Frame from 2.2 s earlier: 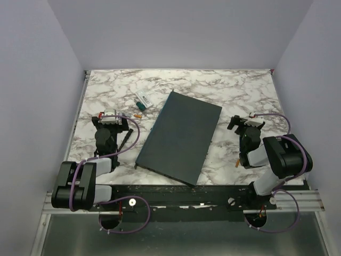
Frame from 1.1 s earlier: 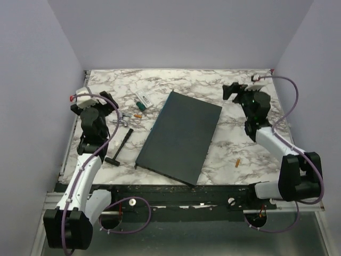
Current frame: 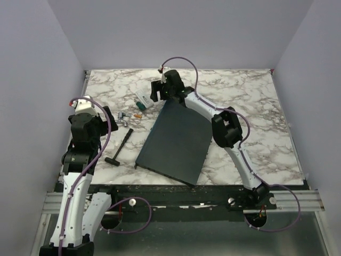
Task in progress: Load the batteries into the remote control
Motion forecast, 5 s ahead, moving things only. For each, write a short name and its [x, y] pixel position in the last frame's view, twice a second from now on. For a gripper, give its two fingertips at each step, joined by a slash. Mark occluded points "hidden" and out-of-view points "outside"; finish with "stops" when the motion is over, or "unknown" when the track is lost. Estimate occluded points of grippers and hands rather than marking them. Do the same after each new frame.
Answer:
white remote control: [144, 99] [144, 99] [144, 99] [143, 98] [141, 97] [143, 98] [143, 83] [155, 107] [166, 116] [173, 119] [173, 122]
stubby green screwdriver: [140, 106] [138, 107] [134, 108] stops
robot's left gripper: [91, 121]/[112, 116] [92, 121]/[112, 116] [92, 121]/[113, 116] [94, 121]/[114, 116] [94, 121]/[114, 116] [94, 121]/[114, 116] [93, 121]/[113, 116] [112, 116]/[129, 116] [138, 119]/[146, 123] [157, 123]/[162, 125] [165, 116]/[168, 118]
robot's right gripper: [150, 99]/[162, 95] [143, 105]/[154, 100] [142, 107]/[152, 102] [142, 107]/[149, 103] [142, 108]/[149, 103] [143, 107]/[150, 103] [144, 94]/[152, 90] [158, 118]/[164, 115] [172, 126]/[175, 125] [180, 128]/[181, 127] [179, 131]/[179, 130]

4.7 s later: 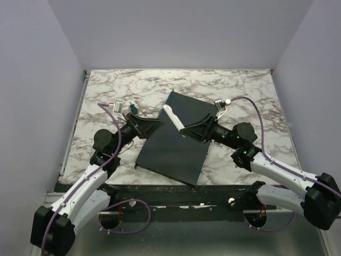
white remote control: [174, 120] [172, 124] [173, 126] [172, 127] [171, 131] [174, 131] [174, 131] [182, 120] [177, 129] stops
robot's left gripper: [160, 119]/[164, 120] [167, 115]/[170, 116] [172, 113]/[173, 114] [170, 114]/[174, 114] [166, 117]/[171, 115] [173, 115]/[175, 118] [173, 115]/[176, 119] [168, 114]/[175, 114] [170, 121]/[178, 117] [175, 122]/[180, 120] [177, 121]/[178, 121]
robot's right gripper: [180, 130]/[181, 128] [178, 133]/[178, 131] [179, 135]/[179, 133] [177, 135]/[181, 129] [176, 136]/[182, 127] [175, 140]/[177, 133] [175, 141]/[175, 137] [181, 133]/[186, 128] [176, 140]/[184, 134] [174, 138]/[182, 132] [172, 139]/[185, 129]

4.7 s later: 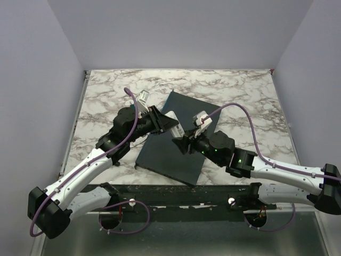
white remote control: [175, 126] [176, 128] [177, 130] [178, 133] [179, 135] [180, 137] [181, 139] [182, 142] [183, 144] stops
robot's left gripper: [176, 122]/[178, 121] [176, 123]/[178, 122] [181, 126]/[183, 126] [184, 132]/[184, 134] [182, 133]/[183, 135] [182, 133]/[183, 134] [184, 138]/[185, 138] stops
robot's right gripper: [173, 138]/[182, 131] [175, 139]/[189, 128] [192, 141]/[202, 132] [199, 143]/[208, 133] [201, 145]/[206, 139] [195, 152]/[199, 143] [192, 160]/[193, 149] [191, 158]/[192, 149] stops

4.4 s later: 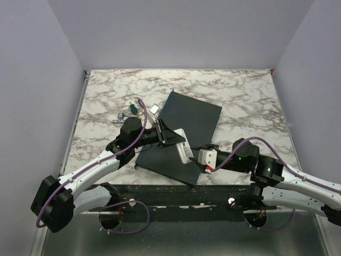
robot's right gripper: [189, 158]/[190, 149] [188, 158]/[189, 149] [188, 157]/[189, 149] [188, 156]/[189, 148] [188, 155]/[189, 148] [188, 152]/[190, 145] [189, 158]/[190, 150] [187, 158]/[188, 150] [187, 155]/[188, 148] [188, 149]/[190, 142] [188, 156]/[189, 146]

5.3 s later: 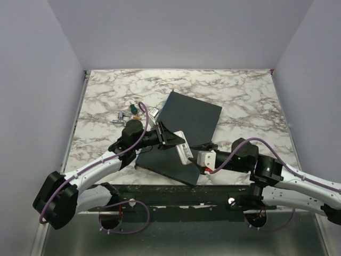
robot's right gripper: [188, 158]/[189, 148] [187, 159]/[188, 149] [187, 159]/[188, 149] [187, 158]/[188, 148] [187, 156]/[189, 146] [189, 150]/[191, 141] [189, 153]/[191, 143] [189, 156]/[191, 145] stops

